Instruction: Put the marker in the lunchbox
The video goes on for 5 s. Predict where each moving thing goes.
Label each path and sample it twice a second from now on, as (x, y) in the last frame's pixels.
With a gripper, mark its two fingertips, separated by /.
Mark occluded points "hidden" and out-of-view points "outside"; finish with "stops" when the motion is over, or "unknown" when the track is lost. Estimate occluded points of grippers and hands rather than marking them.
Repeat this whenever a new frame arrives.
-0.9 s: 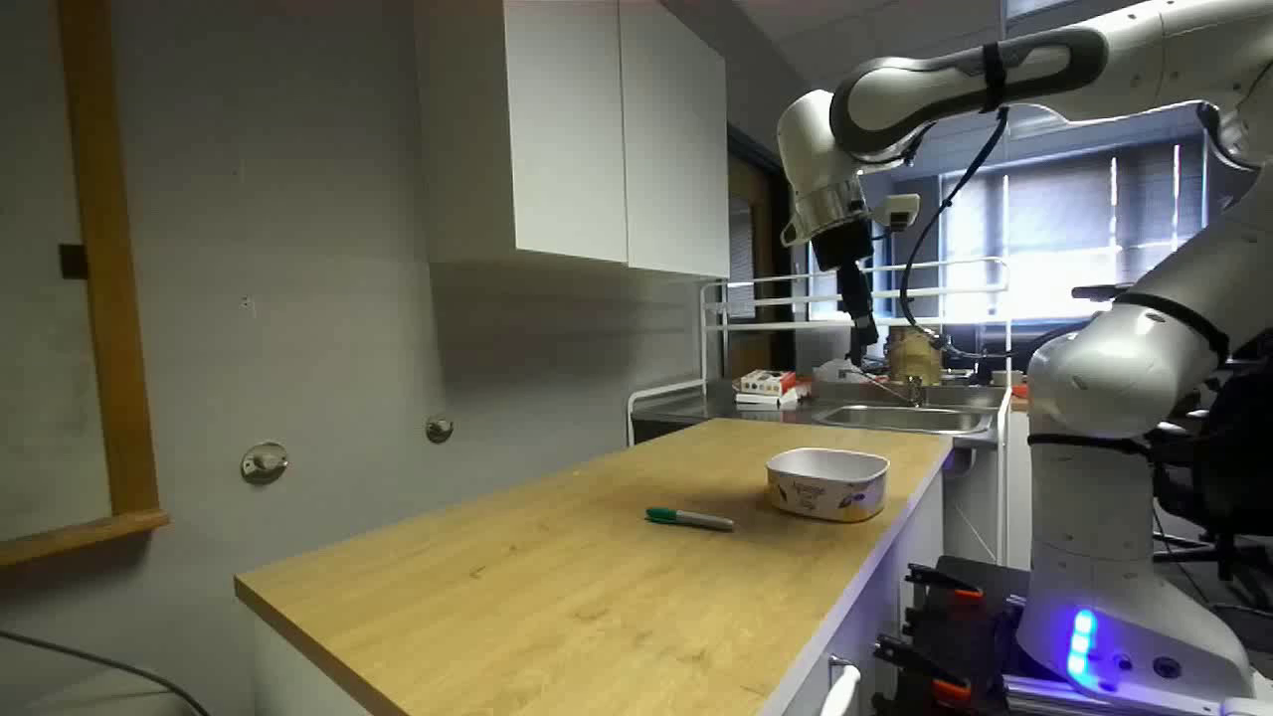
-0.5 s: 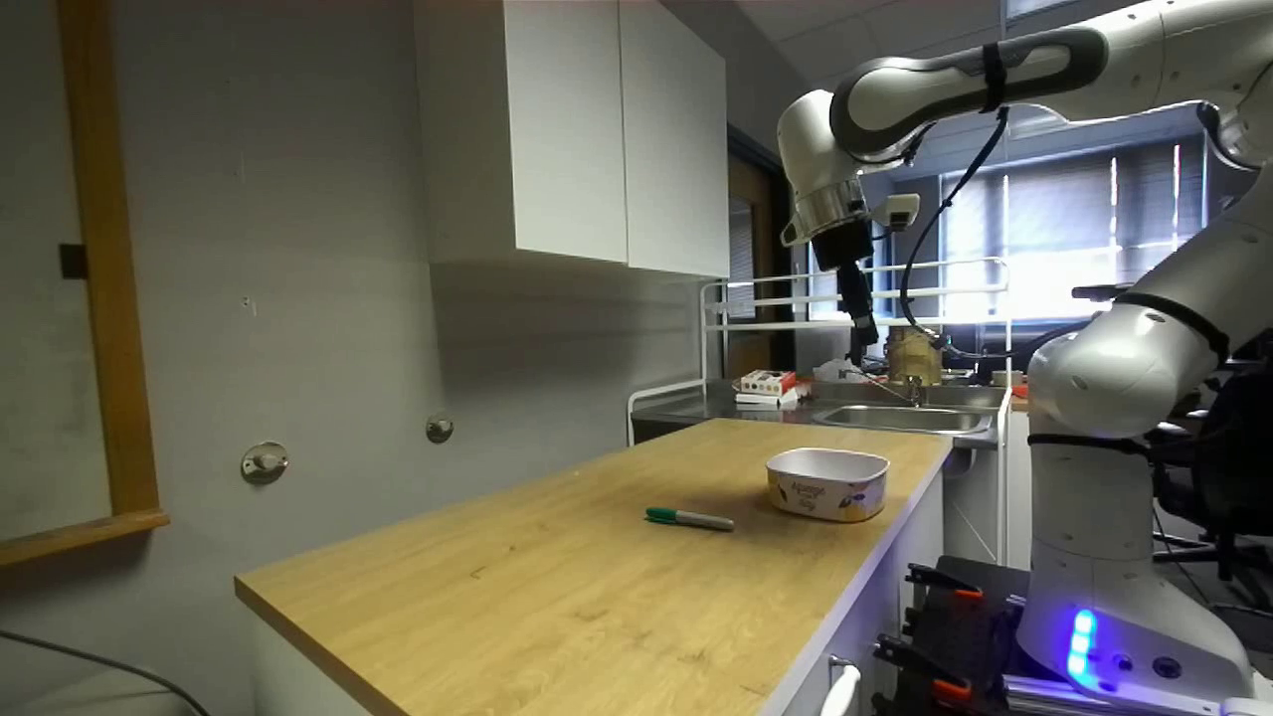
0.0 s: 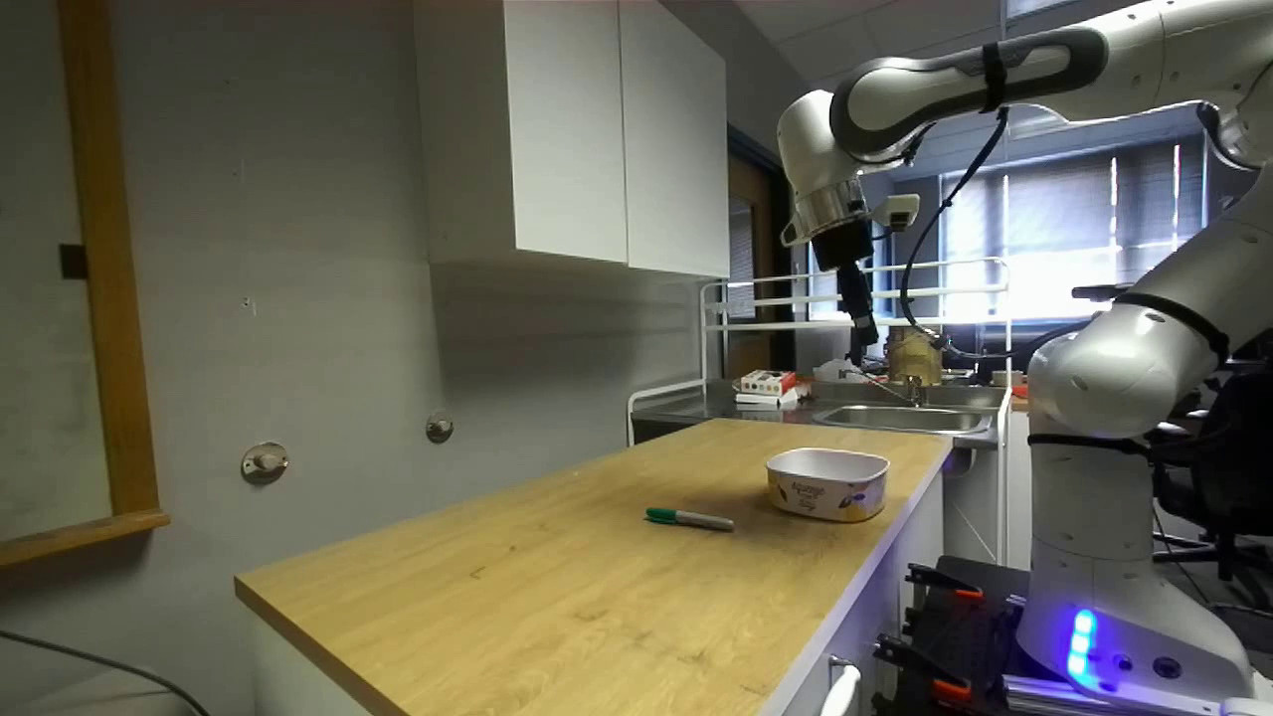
green-capped marker: (690, 519) (690, 519) (690, 519) (690, 519) (690, 519) (690, 519) (690, 519) (690, 519) (690, 519) (691, 516) (705, 492)
gripper: (870, 337)/(869, 343) (867, 339)/(865, 345) (821, 339)/(818, 349) (756, 355)/(752, 367) (701, 396)/(693, 408) (680, 438)/(670, 452) (677, 469)/(668, 483) (676, 490)/(670, 504) (679, 507)/(675, 522) (682, 515)/(680, 522) (686, 501)/(685, 505)

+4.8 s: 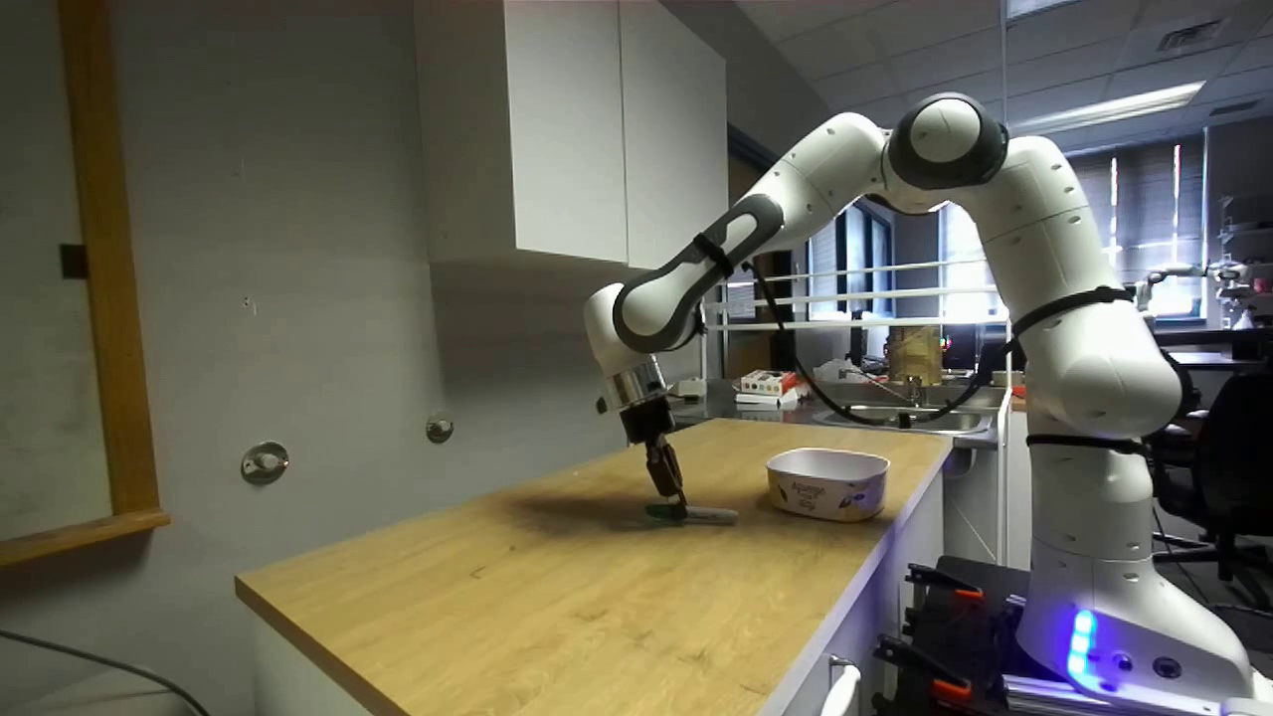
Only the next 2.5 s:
green-capped marker: (692, 513) (724, 461) (756, 410) (799, 426) hidden hidden
gripper: (683, 511)/(682, 515) (699, 468)/(698, 471) (745, 409)/(742, 411) (794, 417)/(789, 420) (814, 447)/(808, 450) (821, 450)/(806, 458)

